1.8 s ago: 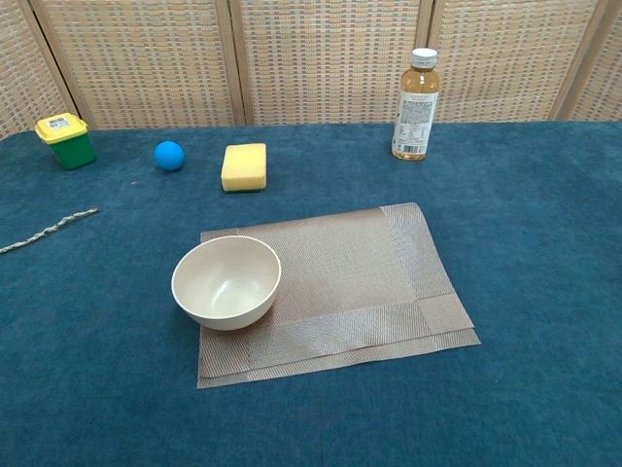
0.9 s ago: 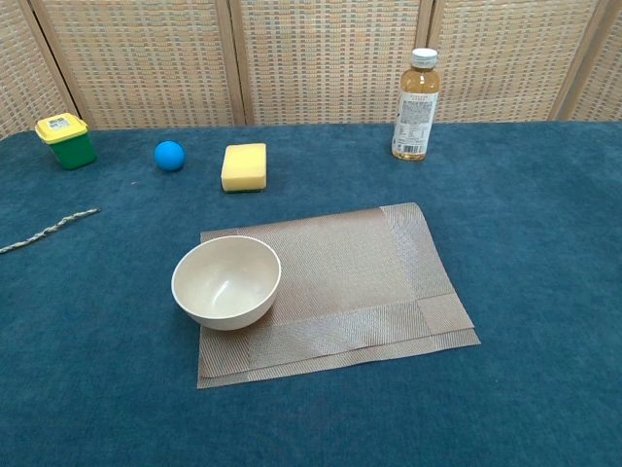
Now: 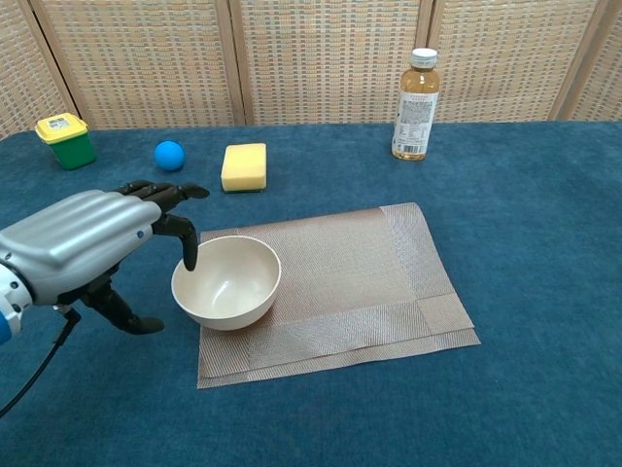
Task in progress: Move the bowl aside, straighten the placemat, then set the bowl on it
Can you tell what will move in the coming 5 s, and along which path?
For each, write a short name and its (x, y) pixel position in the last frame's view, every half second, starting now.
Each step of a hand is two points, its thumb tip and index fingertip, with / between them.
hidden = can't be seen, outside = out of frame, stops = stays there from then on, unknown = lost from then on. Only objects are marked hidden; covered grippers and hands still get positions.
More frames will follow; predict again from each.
cream bowl: (226, 282) (226, 282) (210, 259) (111, 250) (24, 245) (2, 255) stops
left robot hand: (160, 325)/(190, 268) (204, 333)/(222, 293) (191, 308)/(185, 295) (86, 297)/(82, 281) (1, 287)/(0, 267) (1, 280)/(14, 231) (48, 283)/(72, 221) (143, 323)/(155, 293) (186, 367)/(194, 348) (189, 374)/(198, 355) (196, 375)/(204, 358)

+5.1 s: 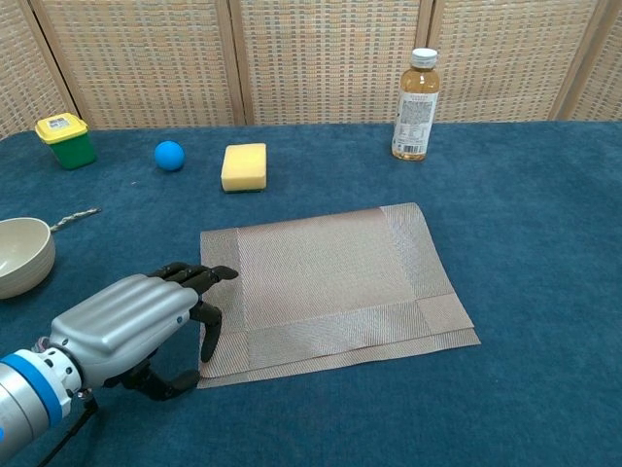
beige woven placemat: (326, 293) (326, 292) (327, 291) (328, 291) (326, 291) (322, 288) (315, 251) (308, 233) (313, 255) stops
left robot hand: (197, 375)/(205, 359) (203, 375)/(209, 366) (209, 372)/(215, 367) (209, 365)/(215, 361) (202, 327)/(207, 324) (191, 224)/(196, 220) (176, 140)/(180, 133) (157, 113)/(162, 92) (140, 144)/(150, 59) (77, 151)/(91, 43) outside

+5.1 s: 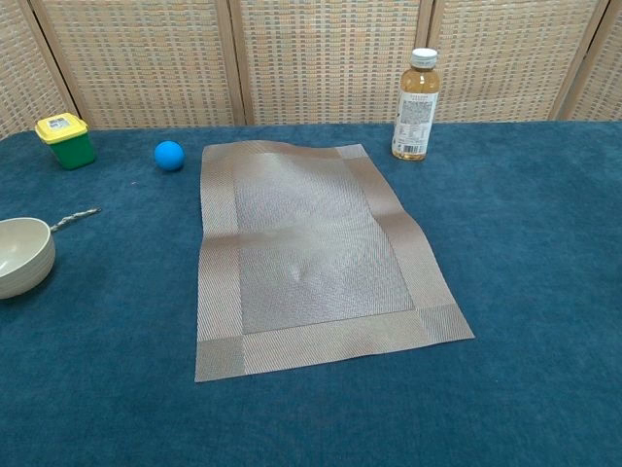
right robot hand: outside (586, 336)/(529, 184) (465, 341)/(422, 202) (434, 338)/(399, 216) (431, 349)/(396, 236) (428, 340)/(397, 233) (418, 313)/(390, 213) (415, 296)/(398, 234) (419, 294)/(409, 259) (422, 293)/(420, 272) (425, 287)/(428, 278)

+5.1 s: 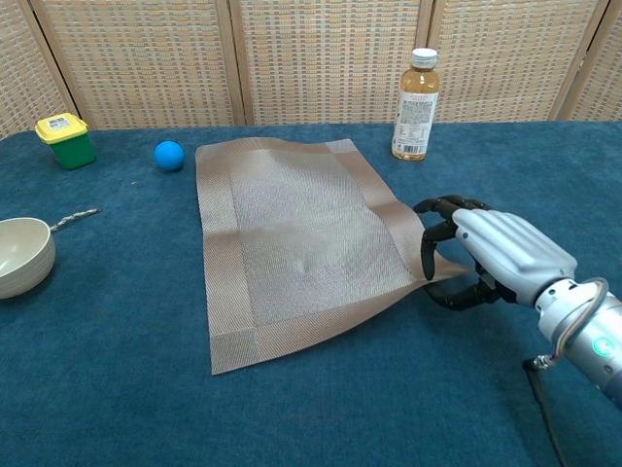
beige woven placemat: (308, 244) (314, 245) (352, 269) (422, 304) (470, 292) stops
left robot hand: outside outside outside outside outside outside outside outside (120, 237)/(163, 119) (202, 269)/(251, 180) (227, 273)/(273, 194)
right robot hand: (426, 285)/(429, 277) (432, 279)/(436, 270) (504, 297)/(503, 285) (605, 328)/(607, 314) outside outside outside outside outside outside outside

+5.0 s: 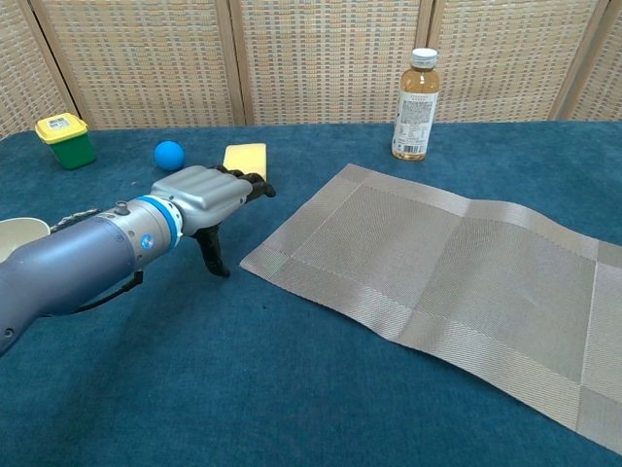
beige woven placemat: (470, 287) (470, 287) (472, 286) (472, 286) (464, 286) (428, 287) (377, 304) (344, 327) (336, 343) (333, 349) (327, 353)
yellow sponge: (244, 167) (244, 167) (244, 167) (244, 167) (244, 167) (244, 167) (226, 175) (206, 186) (202, 192) stops
left robot hand: (227, 273)/(273, 194) (246, 270)/(294, 199) (273, 251)/(317, 196) (288, 237)/(312, 210) (282, 229)/(288, 224) (242, 233)/(251, 228) (178, 269)/(190, 261) (136, 320)/(150, 313) (130, 363)/(143, 359) (109, 384)/(147, 345) (53, 377)/(135, 271)

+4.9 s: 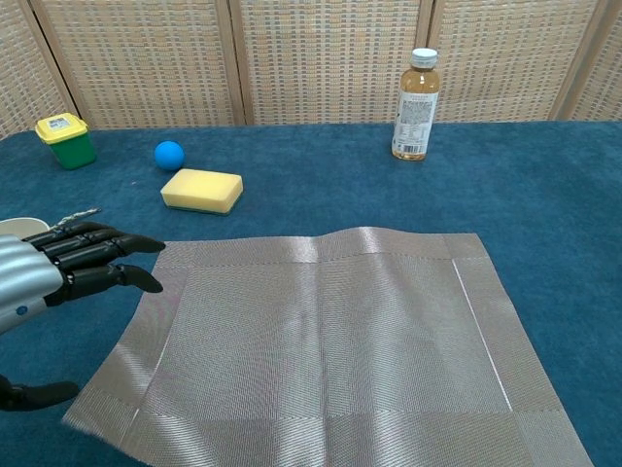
cream bowl: (6, 258) (6, 258) (6, 258) (6, 258) (7, 255) (12, 246) (21, 229) (72, 208) (202, 231) (328, 286) (335, 293)
left robot hand: (76, 389)/(159, 289) (18, 358)/(97, 245) outside outside outside (0, 279)/(0, 270) (0, 266)/(0, 258) (34, 246)/(32, 238) (162, 270)/(162, 262) (282, 320)/(286, 312) (296, 337)/(304, 321)

